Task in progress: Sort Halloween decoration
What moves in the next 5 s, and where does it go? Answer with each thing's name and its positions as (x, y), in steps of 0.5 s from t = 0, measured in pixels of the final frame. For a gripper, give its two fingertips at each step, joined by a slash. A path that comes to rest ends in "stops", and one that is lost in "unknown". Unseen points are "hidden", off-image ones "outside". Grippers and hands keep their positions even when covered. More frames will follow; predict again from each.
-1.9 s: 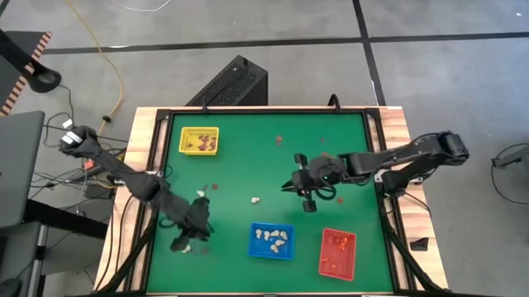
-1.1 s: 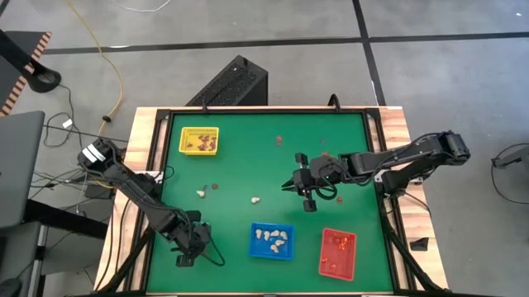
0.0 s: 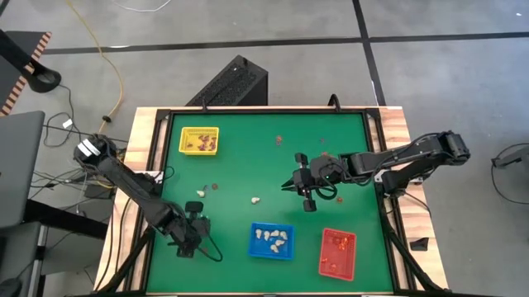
small orange pumpkin: (215, 186) (215, 186) (215, 186) (215, 186) (215, 186) hidden hidden hidden hidden (322, 247) (338, 254)
robot's left gripper: (203, 233)/(203, 233) (219, 158)/(219, 158) (199, 139)/(199, 139) (194, 138)/(198, 140) (212, 173)/(214, 178) (216, 181)/(216, 190) (217, 184)/(217, 192) (216, 187)/(216, 190) (267, 209)/(267, 213) (324, 246)/(322, 251) (338, 253)/(335, 260)
robot's right gripper: (282, 190)/(282, 187) (282, 189)/(281, 186) (284, 186)/(284, 183) (283, 183)/(283, 181) (281, 180)/(281, 177) (279, 178)/(279, 176) (280, 179)/(280, 176) (281, 179)/(281, 177) (298, 179)/(298, 176) (315, 173)/(316, 171) (331, 179)/(332, 176)

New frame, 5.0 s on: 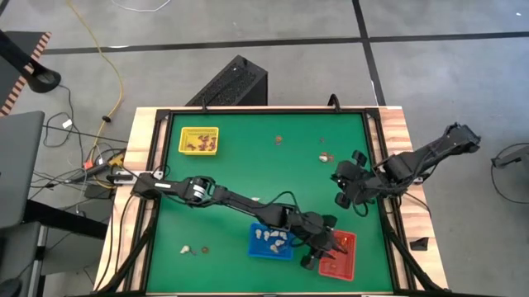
robot's left gripper: (338, 253)/(335, 260) (306, 218)/(300, 228) (248, 164)/(247, 171) (228, 162)/(228, 168) (222, 160)/(223, 167) stops
robot's right gripper: (331, 179)/(332, 176) (340, 186)/(342, 184) (335, 171)/(336, 169) (330, 164)/(335, 158) (328, 162)/(333, 156) (331, 160)/(336, 155) (333, 163)/(339, 157) (338, 167)/(344, 161) (336, 167)/(340, 163) (329, 194)/(332, 190) (321, 200)/(325, 194)

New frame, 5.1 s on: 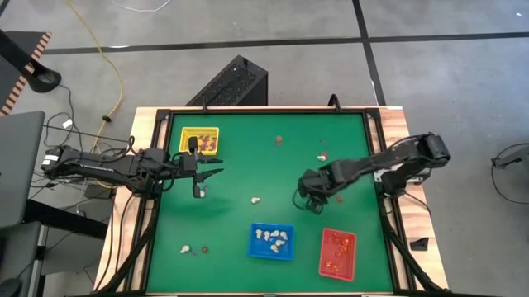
robot's right gripper: (317, 196)/(321, 189) (317, 188)/(322, 178) (318, 190)/(321, 182) (320, 199)/(322, 196) (325, 197)/(326, 195) (327, 190)/(331, 182) (327, 192)/(331, 184) (325, 192)/(329, 184) (326, 190)/(329, 186) (322, 203)/(325, 197) (333, 244)/(337, 239)

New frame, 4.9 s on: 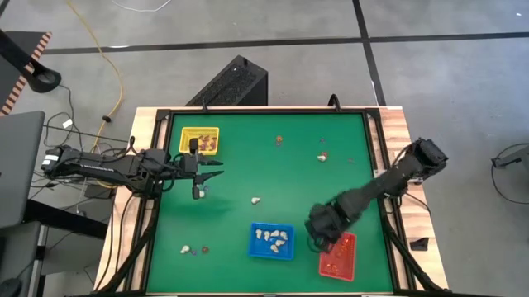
small white ghost: (201, 194) (201, 194) (201, 194) hidden (201, 194) (201, 194) (204, 195) (226, 209) (259, 234) (267, 247) (265, 250)
robot's left gripper: (223, 164)/(223, 171) (223, 164)/(223, 171) (223, 168)/(223, 174) (209, 189)/(210, 193) (204, 191)/(204, 199) (202, 189)/(203, 200) (202, 193)/(202, 198) (227, 206)/(226, 209) (266, 236)/(265, 240) (270, 223)/(266, 233) (235, 185)/(234, 195)
robot's right gripper: (330, 237)/(333, 231) (337, 248)/(343, 241) (322, 236)/(326, 226) (304, 207)/(304, 198) (296, 194)/(295, 186) stops

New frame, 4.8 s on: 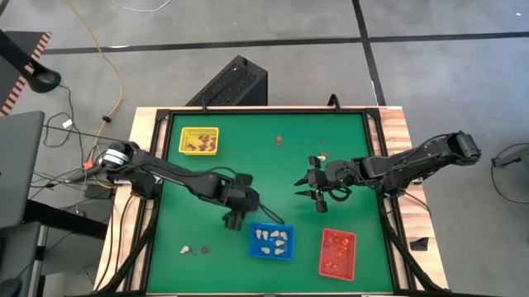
robot's left gripper: (252, 200)/(249, 210) (207, 184)/(211, 192) (205, 182)/(209, 187) (207, 186)/(208, 187) (216, 173)/(216, 173) (203, 138)/(204, 139) (209, 153)/(213, 157) (212, 219)/(211, 226) (194, 236)/(193, 243) (205, 245)/(201, 256) (208, 247)/(203, 257)

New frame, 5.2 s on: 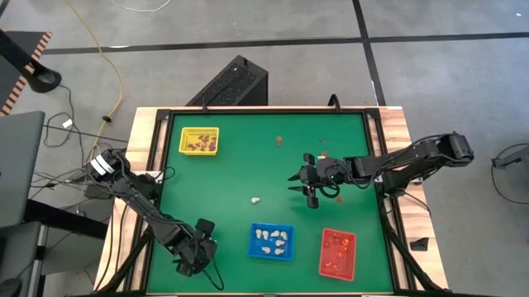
small orange pumpkin: hidden hidden (249, 241) (305, 236) (335, 246) (335, 252) stops
robot's left gripper: (208, 246)/(203, 257) (209, 247)/(207, 251) (254, 239)/(252, 244) (312, 238)/(310, 243) (341, 242)/(337, 250) (320, 200)/(315, 210) (241, 137)/(241, 147) (229, 139)/(232, 148) (212, 135)/(216, 143) stops
robot's right gripper: (288, 188)/(288, 180) (288, 188)/(288, 180) (301, 188)/(301, 180) (313, 191)/(313, 182) (323, 177)/(325, 169) (328, 165)/(333, 159) (331, 145)/(337, 143) (319, 139)/(325, 138) (318, 143)/(324, 141) (319, 139)/(321, 138) (308, 133)/(309, 133)

